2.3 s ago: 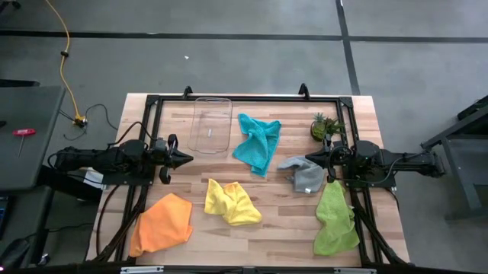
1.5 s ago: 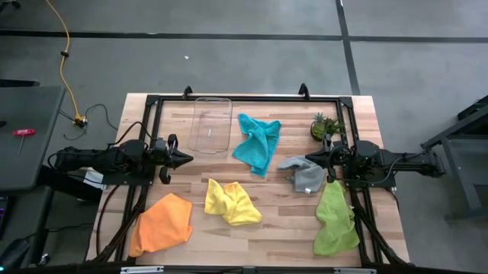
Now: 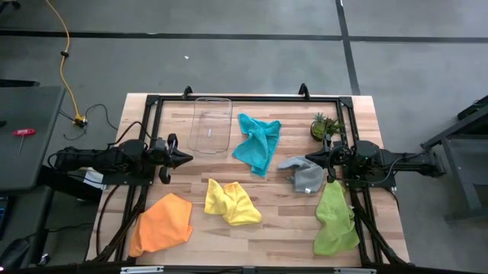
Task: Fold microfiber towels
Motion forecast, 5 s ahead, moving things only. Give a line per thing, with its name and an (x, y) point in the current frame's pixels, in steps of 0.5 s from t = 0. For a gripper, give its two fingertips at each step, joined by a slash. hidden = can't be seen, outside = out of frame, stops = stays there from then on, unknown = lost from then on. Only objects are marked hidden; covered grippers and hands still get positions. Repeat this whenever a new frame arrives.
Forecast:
robot's left gripper: (193, 157)/(193, 158) (199, 151)/(199, 152) (210, 175)/(209, 184) (208, 176)/(207, 185) (213, 177)/(212, 186) (213, 181)/(213, 182) (204, 193)/(204, 193) (209, 182)/(208, 187) (210, 177)/(209, 186) (211, 178)/(209, 187) (210, 183)/(209, 187)
robot's right gripper: (305, 157)/(305, 157) (307, 146)/(307, 146) (309, 140)/(309, 139) (305, 145)/(306, 139) stops

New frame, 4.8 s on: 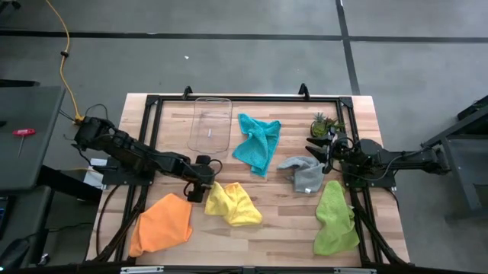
robot's left gripper: (211, 179)/(209, 188) (209, 184)/(209, 184) (208, 172)/(208, 172) (212, 180)/(212, 180) (202, 194)/(202, 194) (192, 191)/(192, 191) (194, 186)/(194, 186) (195, 184)/(195, 184) (196, 182)/(196, 182) (198, 179)/(198, 179) (199, 179)/(199, 179)
robot's right gripper: (305, 147)/(306, 140) (305, 147)/(306, 140) (304, 149)/(304, 142) (299, 152)/(299, 145) (285, 159)/(285, 151) (252, 175)/(253, 167) (240, 184)/(240, 176) (239, 184)/(239, 176) (237, 186)/(237, 178) (238, 186)/(237, 179) (238, 182)/(238, 182)

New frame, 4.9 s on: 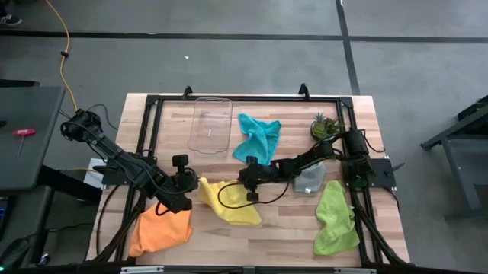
yellow microfiber towel: (230, 201) (231, 194) (232, 175) (233, 161) (233, 167) (231, 164) (230, 166) (231, 179) (232, 189) stops
robot's left gripper: (199, 179)/(199, 179) (201, 172)/(201, 172) (204, 155)/(204, 155) (197, 143)/(197, 143) (194, 159)/(194, 159) (189, 155)/(189, 155) (188, 155)/(188, 155) (189, 181)/(189, 181) (195, 207)/(195, 207) (198, 194)/(198, 194) (194, 180)/(194, 180)
robot's right gripper: (237, 183)/(237, 181) (243, 175)/(243, 175) (258, 159)/(258, 159) (267, 154)/(267, 154) (271, 158)/(271, 158) (272, 150)/(272, 150) (275, 147)/(275, 147) (271, 187)/(271, 187) (271, 213)/(271, 213) (268, 197)/(268, 197) (264, 172)/(264, 172)

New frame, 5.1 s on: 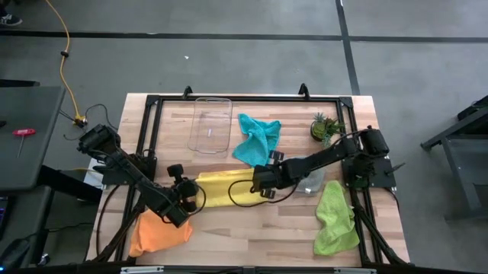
yellow microfiber towel: (232, 187) (232, 187) (232, 187) (232, 187) (232, 187) (232, 187) (233, 187) (235, 187) (249, 185) (251, 183) (245, 183)
robot's left gripper: (194, 180)/(194, 180) (194, 178)/(194, 180) (189, 167)/(192, 174) (200, 192)/(200, 200) (207, 175)/(206, 183) (206, 165)/(205, 175) (206, 165)/(205, 174) (206, 165)/(205, 174) (206, 163)/(205, 172) (206, 163)/(206, 172) (209, 167)/(209, 175)
robot's right gripper: (264, 171)/(264, 171) (263, 171)/(263, 171) (269, 166)/(272, 157) (268, 182)/(272, 173) (266, 184)/(272, 177) (259, 186)/(265, 180) (264, 184)/(268, 179) (268, 180)/(268, 180) (282, 173)/(282, 173) (275, 170)/(275, 170) (259, 176)/(259, 176)

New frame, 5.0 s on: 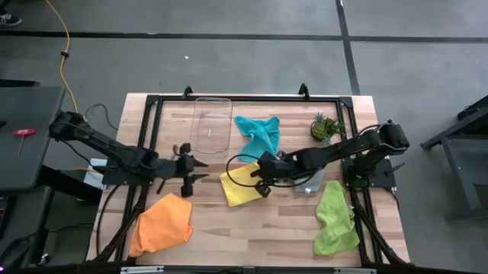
robot's left gripper: (209, 167)/(209, 175) (211, 174)/(212, 181) (212, 174)/(212, 181) (212, 174)/(212, 181) (213, 182)/(212, 190) (210, 166)/(210, 167) stops
robot's right gripper: (259, 176)/(259, 176) (248, 181)/(248, 181) (246, 180)/(246, 180) (239, 182)/(242, 175) (259, 178)/(261, 173) (258, 177)/(258, 177) (253, 181)/(253, 181) (250, 186)/(250, 186) (237, 195)/(237, 195) (247, 181)/(247, 181) (259, 184)/(261, 181)

